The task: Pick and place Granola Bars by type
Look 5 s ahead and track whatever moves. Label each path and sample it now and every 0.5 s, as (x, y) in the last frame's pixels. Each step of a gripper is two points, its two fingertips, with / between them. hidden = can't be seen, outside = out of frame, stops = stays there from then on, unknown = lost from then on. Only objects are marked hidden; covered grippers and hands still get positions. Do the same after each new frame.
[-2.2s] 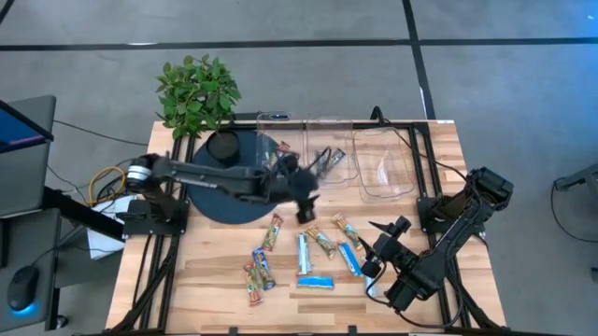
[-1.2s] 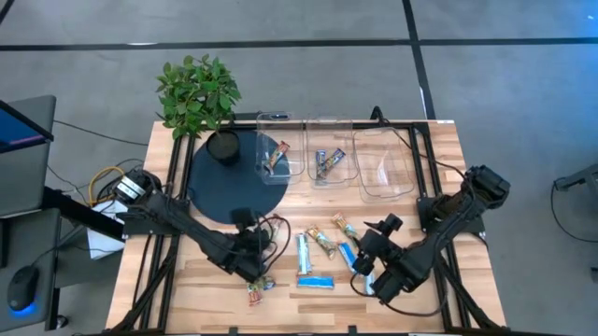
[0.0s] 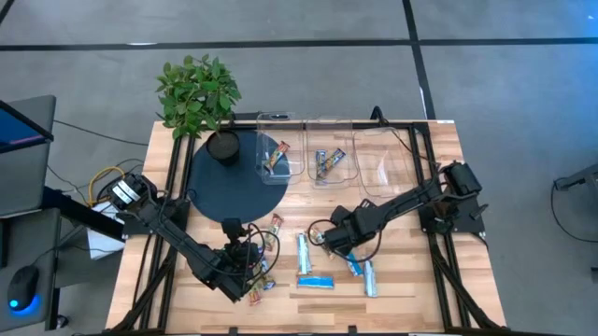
green granola bar with blue back: hidden hidden hidden hidden hidden hidden hidden (361, 194) (369, 176) (377, 159) (369, 163)
robot's right gripper: (347, 231)/(355, 219) (347, 232)/(355, 220) (345, 236)/(354, 224) (349, 241)/(357, 230) (350, 239)/(353, 234) (348, 237)/(351, 232) (356, 228)/(359, 222) (360, 196)/(365, 191) (366, 163)/(372, 159) (378, 160)/(384, 157) (372, 157)/(379, 154)

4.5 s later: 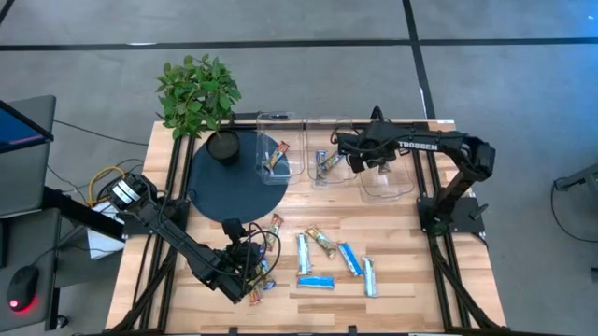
green granola bar with blue back: (377, 159) (369, 163) (362, 166) stops
robot's left gripper: (255, 230)/(259, 244) (256, 229)/(260, 243) (257, 224)/(262, 238) (265, 210)/(272, 223) (271, 212)/(279, 224) (270, 217)/(278, 229) (270, 222)/(277, 234) (269, 226)/(276, 238) (273, 227)/(279, 239) (269, 226)/(275, 238) (271, 232)/(273, 239)
robot's right gripper: (378, 160)/(384, 157) (372, 157)/(379, 154) (367, 159)/(381, 153) (366, 163)/(379, 154) (366, 200)/(376, 184) (366, 228)/(374, 210) (365, 228)/(373, 210) (364, 226)/(373, 208) (364, 226)/(373, 208) (363, 223)/(372, 206) (361, 217)/(371, 200)

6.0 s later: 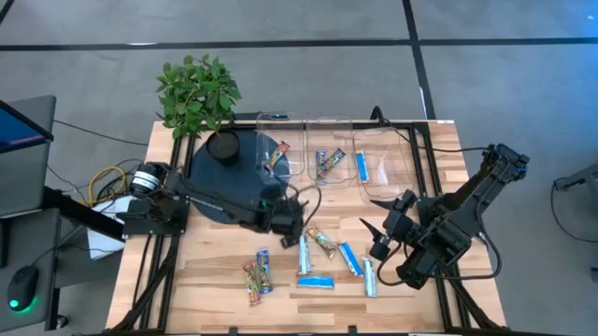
red granola bar with blue back: hidden hidden (277, 150) (277, 147) (284, 148) (292, 149) stops
robot's left gripper: (292, 208)/(295, 215) (293, 156)/(297, 161) (280, 135)/(286, 138) (279, 130)/(284, 134) (277, 129)/(285, 136) (282, 141)/(289, 151) (285, 180)/(289, 192) (271, 218)/(274, 230) (264, 224)/(269, 236) stops
robot's right gripper: (361, 218)/(370, 201) (360, 221)/(370, 204) (361, 221)/(370, 204) (361, 221)/(370, 204) (361, 222)/(370, 205) (359, 228)/(368, 211) (353, 236)/(360, 221) (345, 251)/(352, 236) (344, 259)/(352, 246) (348, 269)/(356, 257) (350, 266)/(356, 257)

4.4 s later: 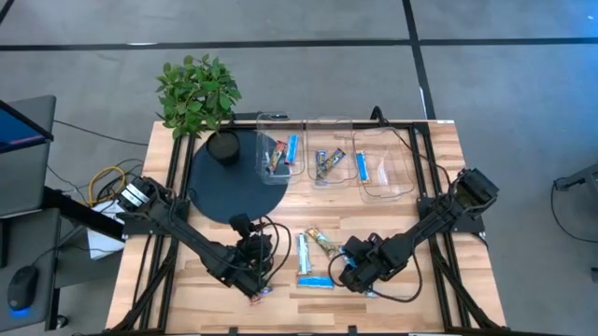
blue granola bar: (349, 259) (349, 259) (351, 259) (353, 243) (362, 208) (376, 165) hidden (372, 165) stops
robot's left gripper: (265, 223)/(270, 234) (265, 224)/(271, 235) (265, 223)/(271, 235) (265, 223)/(271, 235) (265, 223)/(271, 235) (265, 223)/(271, 235) (265, 224)/(271, 235) (265, 224)/(271, 235) (262, 232)/(266, 244) (257, 258)/(257, 272) (263, 267)/(257, 279)
robot's right gripper: (346, 268)/(355, 255) (349, 267)/(356, 257) (351, 263)/(354, 257) (349, 254)/(353, 249) (355, 209)/(359, 205) (373, 167)/(379, 164) (371, 160)/(377, 157) (366, 162)/(379, 156) (360, 174)/(372, 165) (354, 204)/(362, 191) (353, 224)/(360, 209)

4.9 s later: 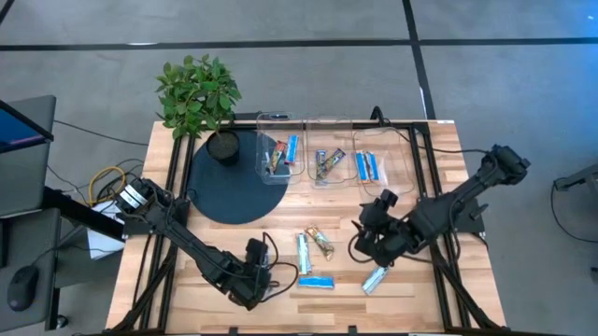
dark blue nut granola bar: hidden hidden (263, 270) (264, 266) (273, 250) (310, 197) (331, 157) (329, 147) (330, 143) stops
robot's left gripper: (264, 265)/(258, 278) (268, 265)/(259, 275) (269, 263)/(261, 273) (267, 265)/(263, 270) (280, 249)/(277, 252) (317, 186)/(315, 188) (335, 146)/(333, 150) (333, 141)/(331, 146) (332, 136)/(327, 145) (323, 164)/(319, 175) (290, 230)/(285, 244)
robot's right gripper: (352, 221)/(360, 206) (356, 234)/(363, 218) (357, 240)/(363, 224) (357, 242)/(363, 226) (357, 242)/(363, 226) (362, 250)/(366, 233) (367, 259)/(370, 241) (367, 258)/(370, 241) (367, 258)/(370, 241) (366, 259)/(369, 242) (354, 262)/(358, 245)

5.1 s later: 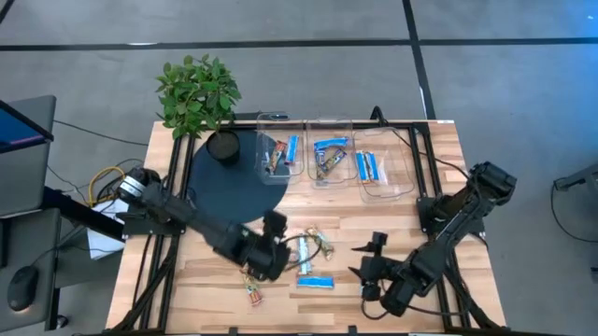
gold and green granola bar: (320, 243) (320, 243) (320, 243) (320, 243) (320, 243) (318, 243) (317, 243) (328, 229) (342, 212) (369, 183) (386, 165)
robot's left gripper: (285, 237)/(280, 250) (264, 243)/(263, 256) stops
robot's right gripper: (348, 266)/(351, 249) (325, 256)/(329, 240) (318, 248)/(324, 234) (315, 244)/(321, 231) (315, 244)/(322, 232) (317, 246)/(323, 233) (320, 243)/(322, 238) (323, 241)/(324, 236) (339, 216)/(342, 211) (377, 178)/(382, 175) (385, 161)/(390, 159)

